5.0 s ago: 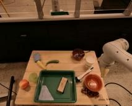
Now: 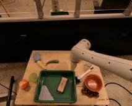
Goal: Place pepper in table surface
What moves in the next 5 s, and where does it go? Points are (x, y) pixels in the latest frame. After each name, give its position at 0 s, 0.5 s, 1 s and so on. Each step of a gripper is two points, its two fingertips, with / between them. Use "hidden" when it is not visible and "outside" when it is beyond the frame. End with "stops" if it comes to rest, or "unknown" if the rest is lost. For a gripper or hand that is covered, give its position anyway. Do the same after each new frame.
robot's right gripper: (72, 70)/(71, 56) (70, 68)/(69, 55) (66, 66)/(66, 53) (65, 65)/(64, 52) (64, 64)/(64, 51) (63, 63)/(64, 51) (63, 61)/(63, 54) (64, 59)/(64, 58) (64, 61)/(64, 58) (61, 64)/(61, 54) (59, 64)/(59, 53)

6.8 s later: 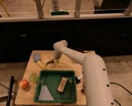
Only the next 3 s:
green chili pepper: (52, 62) (53, 62) (53, 62) (54, 59) (54, 55) (53, 52) (54, 51)
robot's right gripper: (55, 66)/(54, 57) (54, 63)/(54, 61) (54, 62)/(54, 61) (56, 59)/(56, 58) (56, 55)/(56, 54) (56, 51)/(56, 50) (57, 50)/(57, 49)

